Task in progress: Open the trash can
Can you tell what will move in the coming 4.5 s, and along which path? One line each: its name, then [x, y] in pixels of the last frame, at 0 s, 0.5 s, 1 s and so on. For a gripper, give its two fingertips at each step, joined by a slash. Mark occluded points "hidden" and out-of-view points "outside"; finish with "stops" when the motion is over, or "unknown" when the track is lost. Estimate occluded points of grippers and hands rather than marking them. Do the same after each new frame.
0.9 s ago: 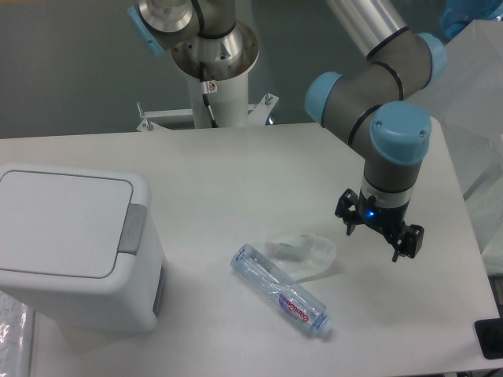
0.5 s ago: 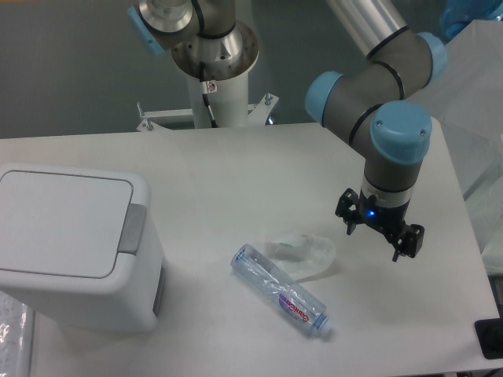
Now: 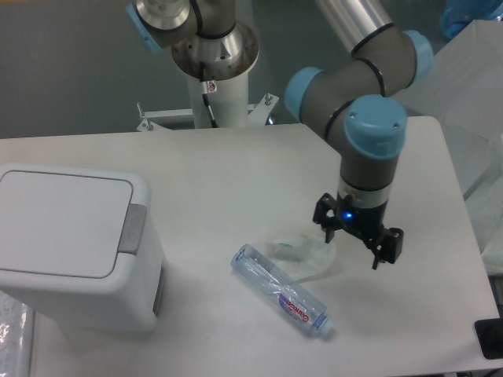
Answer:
white trash can lid: [63, 224] [63, 224] [63, 224] [63, 224] [63, 224] [63, 224] [45, 214] [18, 199] [6, 192] [6, 192]
gripper: [377, 266]/[334, 242] [313, 265]/[267, 241] [256, 254]/[205, 230] [226, 247]/[170, 228] [194, 249]/[136, 227] [192, 252]/[136, 231] [196, 259]/[140, 238] [195, 260]/[138, 238] [269, 258]/[209, 237] [358, 266]/[305, 249]

